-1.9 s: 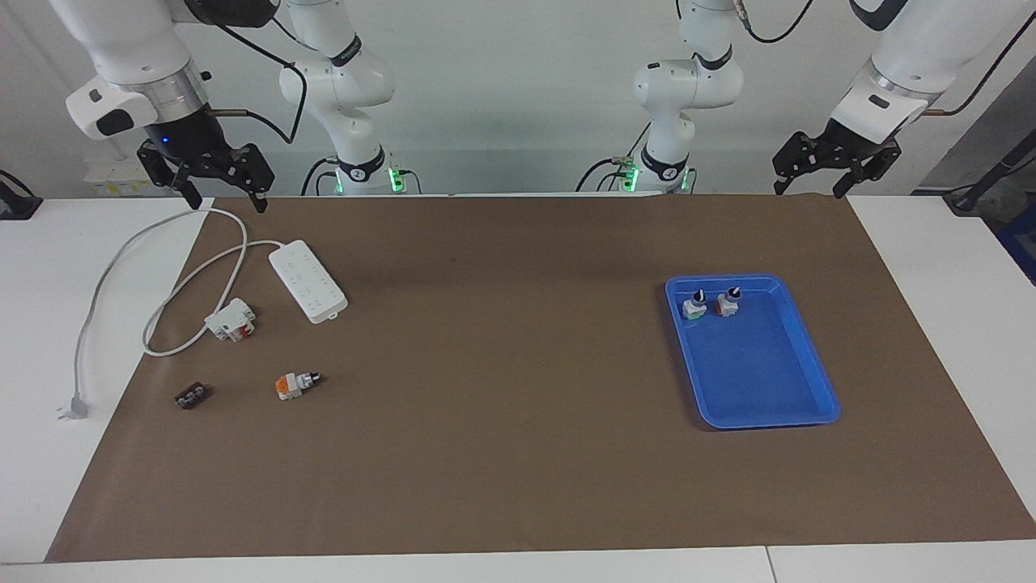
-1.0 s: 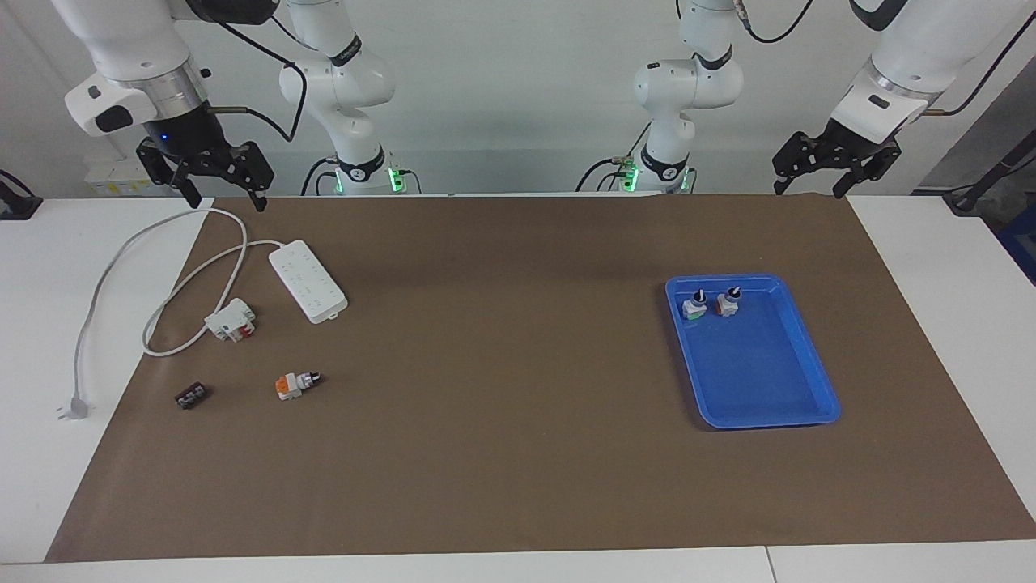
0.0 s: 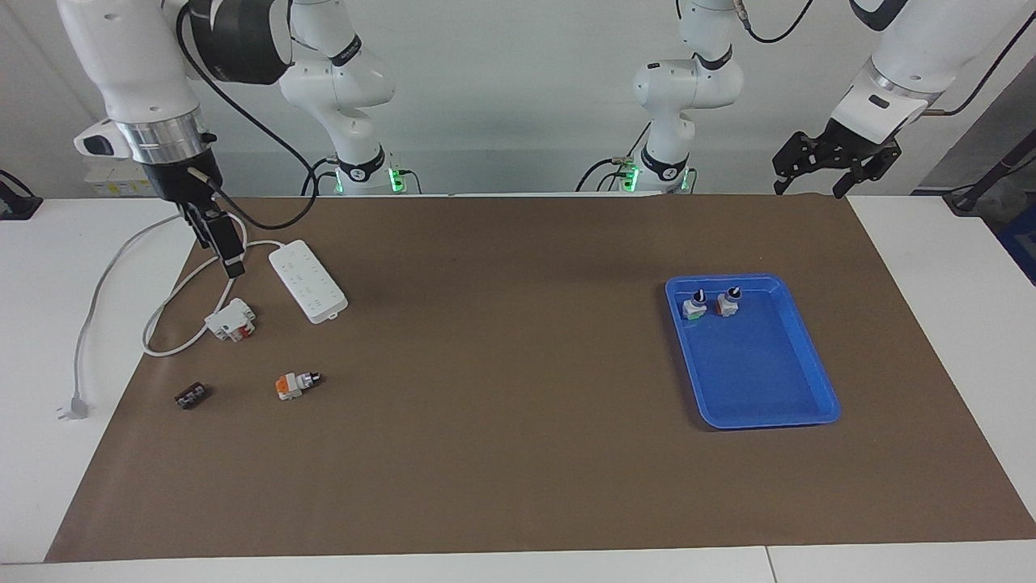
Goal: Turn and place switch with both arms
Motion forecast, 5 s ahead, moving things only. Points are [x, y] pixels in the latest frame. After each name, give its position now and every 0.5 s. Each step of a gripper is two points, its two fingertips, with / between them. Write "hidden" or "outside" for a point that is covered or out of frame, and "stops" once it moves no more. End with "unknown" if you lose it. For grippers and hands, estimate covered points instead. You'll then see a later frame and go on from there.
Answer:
white and orange rotary switch: [296, 384] [296, 384] [296, 384] [298, 386] [299, 381] [296, 375] [314, 344] [415, 262] [549, 185] [563, 184] [563, 189]
robot's left gripper: [781, 189]/[836, 191] [781, 189]/[836, 191] [781, 189]/[836, 191] [781, 189]/[836, 191] [781, 189]/[836, 191] [781, 189]/[836, 191] [781, 189]/[836, 191] [779, 188]/[835, 190] [745, 180]/[796, 192] [684, 169]/[724, 194] [616, 163]/[645, 189]
robot's right gripper: [232, 271]/[240, 305] [277, 315]/[259, 357] [289, 345]/[275, 387] [293, 360]/[284, 402] [296, 368]/[288, 405] [296, 379]/[293, 397] [308, 330]/[308, 348] [453, 234]/[459, 249] [553, 183]/[562, 197] [554, 187]/[562, 202] [553, 191]/[561, 206]

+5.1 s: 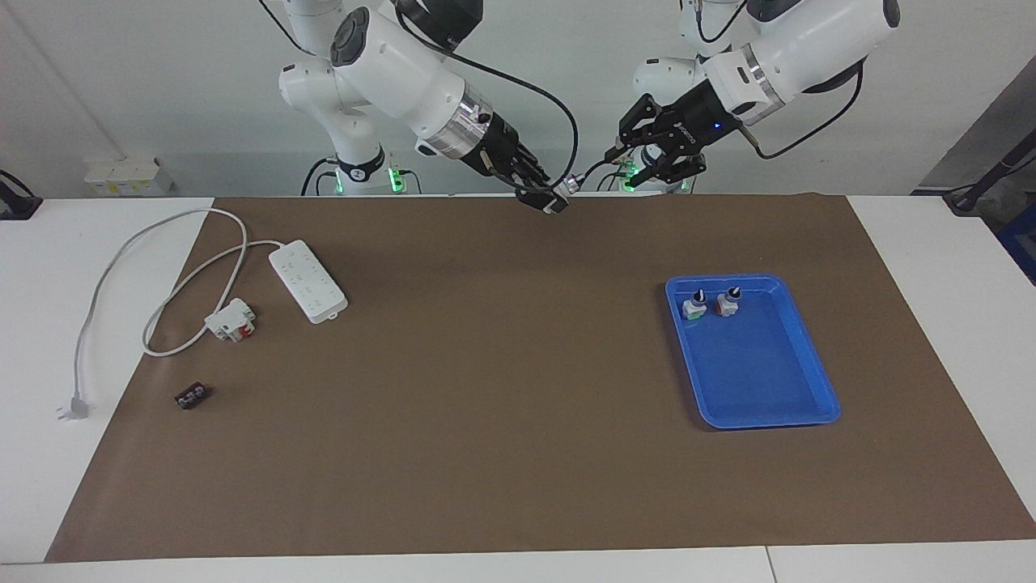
white and orange rotary switch: [563, 189] [563, 189] [563, 189] [563, 189] [563, 189] [563, 189] [558, 192] [557, 195] [555, 201] [555, 201] [565, 211]
robot's left gripper: [608, 159]/[633, 183] [586, 166]/[610, 189] [574, 170]/[596, 190] [573, 171]/[592, 188] [577, 176]/[581, 179] [576, 175]/[579, 177] [572, 179]/[573, 177] [573, 189]/[571, 185] [574, 191]/[572, 187] stops
robot's right gripper: [555, 192]/[561, 207] [555, 192]/[562, 207] [555, 192]/[562, 207] [556, 192]/[562, 206] [555, 193]/[562, 208] [555, 192]/[561, 207] [550, 194]/[557, 209] [549, 202]/[554, 217] [550, 204]/[555, 219] [547, 200]/[556, 221] [524, 189]/[547, 218]

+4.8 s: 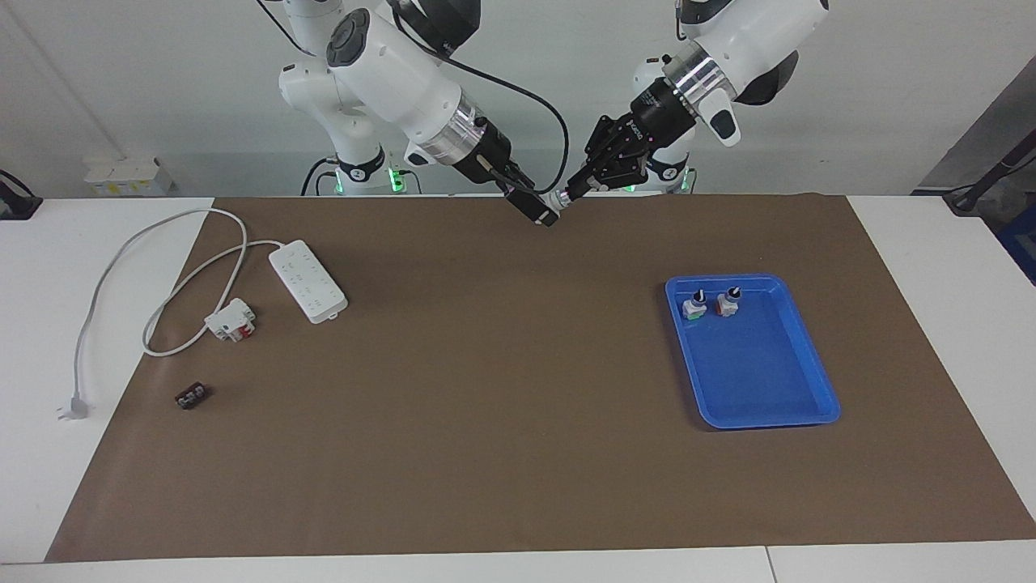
white and orange rotary switch: [555, 201] [582, 229] [648, 257] [705, 291] [735, 325] [740, 340] [732, 338] stops
robot's left gripper: [574, 193]/[572, 189] [605, 225]/[603, 221] [666, 246]/[664, 243] [739, 278]/[739, 275] [749, 318]/[751, 315] [756, 330]/[758, 327] [758, 333]/[767, 320] [754, 327]/[776, 302] [742, 325]/[785, 307] [751, 313]/[804, 298] [771, 256]/[831, 254]
robot's right gripper: [532, 190]/[552, 220] [502, 178]/[526, 204] [440, 198]/[472, 212] [359, 225]/[404, 234] [268, 217]/[323, 222] [210, 206]/[264, 214] [215, 202]/[271, 206] [222, 197]/[282, 201] stops

